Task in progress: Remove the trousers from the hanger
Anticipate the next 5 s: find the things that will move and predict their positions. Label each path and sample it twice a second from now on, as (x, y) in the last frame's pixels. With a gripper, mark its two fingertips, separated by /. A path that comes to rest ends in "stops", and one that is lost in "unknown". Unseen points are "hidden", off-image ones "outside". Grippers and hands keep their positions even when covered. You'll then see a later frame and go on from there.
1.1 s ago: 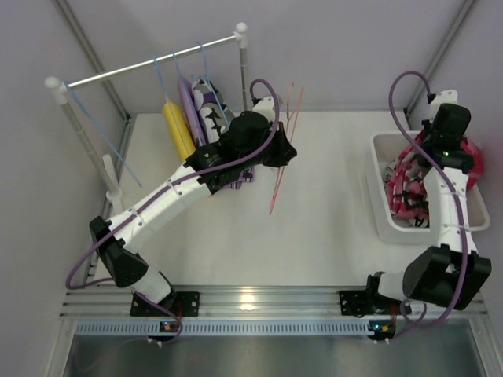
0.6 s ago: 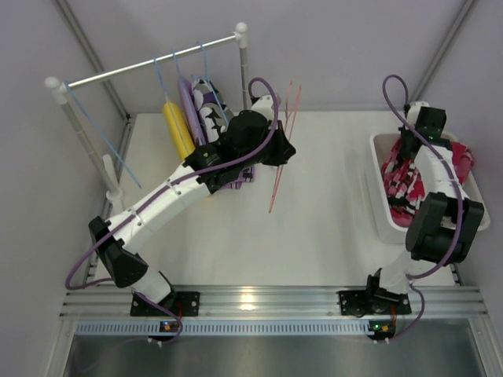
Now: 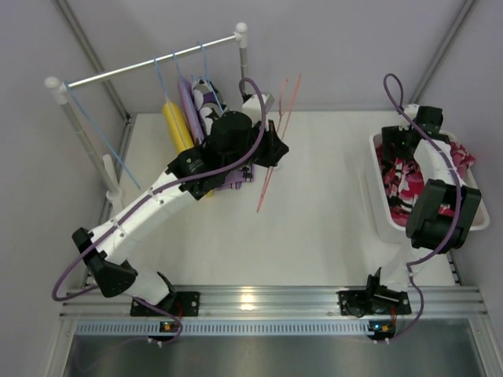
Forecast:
pink wire hanger: (278, 137) (244, 130) (149, 146) (148, 153) (138, 117) (125, 114) (126, 125) (131, 127) (145, 120) (153, 117) (157, 116)
empty blue wire hanger: (103, 135) (103, 135) (103, 135) (103, 135) (103, 135) (101, 135) (105, 134) (99, 134) (93, 132) (96, 132) (98, 132)
robot's left gripper: (287, 149)/(287, 149) (250, 148)/(251, 148) (166, 157)/(166, 157) (162, 155)/(162, 154) (146, 117)/(146, 117) (132, 120)/(132, 120) (133, 143)/(141, 136) (141, 136)/(170, 126) (184, 133)/(216, 136) (200, 143)/(231, 153) (217, 158)/(243, 175)
robot's right gripper: (384, 155)/(409, 153) (404, 121)/(439, 115) (394, 116)/(431, 109) (384, 129)/(418, 123) (383, 133)/(417, 126) (382, 134)/(415, 127) (382, 136)/(415, 128) (382, 136)/(416, 129) (375, 148)/(408, 141) (368, 157)/(398, 149) (353, 173)/(381, 163)

